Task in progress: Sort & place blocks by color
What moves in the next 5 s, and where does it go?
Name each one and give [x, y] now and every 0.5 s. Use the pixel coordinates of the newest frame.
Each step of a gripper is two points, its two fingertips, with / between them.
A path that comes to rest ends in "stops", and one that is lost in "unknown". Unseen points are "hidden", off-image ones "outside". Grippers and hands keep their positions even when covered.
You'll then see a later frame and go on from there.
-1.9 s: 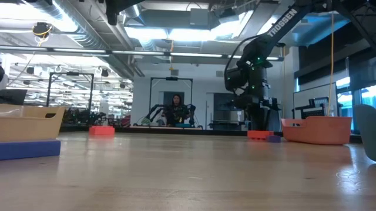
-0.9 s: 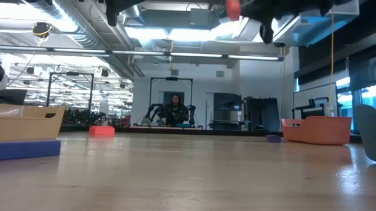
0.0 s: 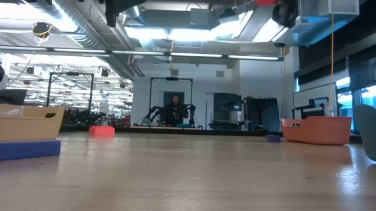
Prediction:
red toy brick: [102, 131] [102, 131] [102, 131] [102, 131] [102, 131] [102, 131] [102, 131] [102, 131] [102, 131] [102, 131] [119, 104]
robot's left gripper: outside outside outside outside outside outside [150, 9]/outside [110, 77]/[119, 75] [101, 110]/[110, 110] [97, 120]/[108, 120] [94, 134]/[105, 135]
robot's right gripper: outside outside outside outside outside outside/[218, 13] outside outside stops

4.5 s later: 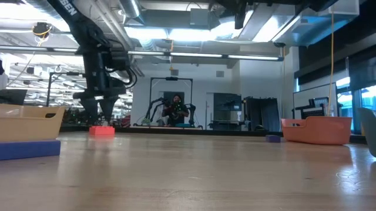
red toy brick: [102, 131] [119, 104] [136, 78] [157, 40] [176, 5] [184, 2] [187, 2] [198, 4] [225, 5] [247, 3] hidden
robot's left gripper: [97, 120]/[108, 120] [94, 134]/[105, 135] [101, 125]/[107, 125] [163, 30]/[165, 22] [186, 1]/outside outside outside [194, 8]/outside outside outside outside

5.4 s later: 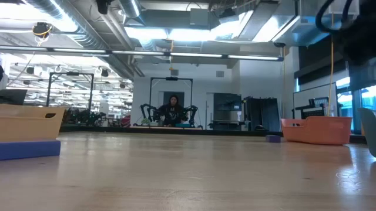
flat purple block: [273, 139] [273, 139] [273, 139] [273, 139] [273, 139] [273, 139] [273, 139] [273, 139] [273, 139] [271, 139] [260, 139]
robot's right gripper: outside outside outside outside outside/[235, 21] outside [217, 13]/[224, 32] [249, 106]/[267, 105] [253, 129]/[271, 125] [257, 141]/[278, 138] [234, 139]/[253, 140]

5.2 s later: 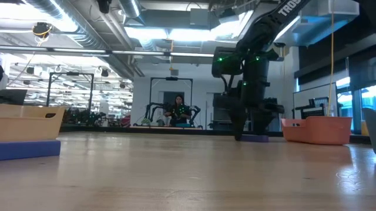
flat purple block: [254, 138] [256, 136] [254, 132] [237, 119] [219, 89] [215, 45] [213, 27] [217, 15] [247, 32] [264, 43] hidden
robot's right gripper: [237, 140]/[254, 140] [249, 142]/[255, 142] [251, 134]/[257, 134] [231, 118]/[235, 120] [216, 91]/[219, 96] [211, 32]/[211, 41] [209, 10]/[208, 20] [208, 1]/[207, 11] [217, 0]/[216, 9] [288, 66]/[290, 68] [310, 111]/[316, 111]

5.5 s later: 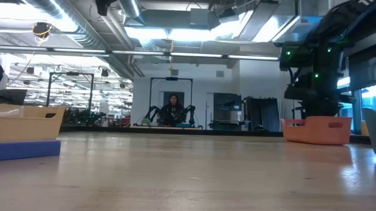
robot's left gripper: outside outside outside outside outside outside outside outside [90, 2]/outside outside [5, 124]/[25, 121]
robot's right gripper: [310, 129]/[316, 129] [304, 130]/[317, 130] [250, 54]/[254, 67] outside stops

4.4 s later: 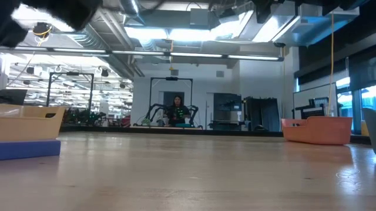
flat purple block: [29, 150] [29, 150] [29, 150] [29, 150] [26, 148] [89, 89] [124, 53] [141, 32] [158, 11] hidden hidden
robot's left gripper: outside outside/[21, 119] [14, 143]/[33, 144] [23, 152]/[40, 155] [28, 152]/[33, 153] [90, 103]/[94, 101] [138, 37]/[141, 33] [155, 9]/[155, 2] [162, 5]/outside outside outside
robot's right gripper: outside outside outside outside outside outside outside outside outside outside/[225, 2] outside/[209, 9]

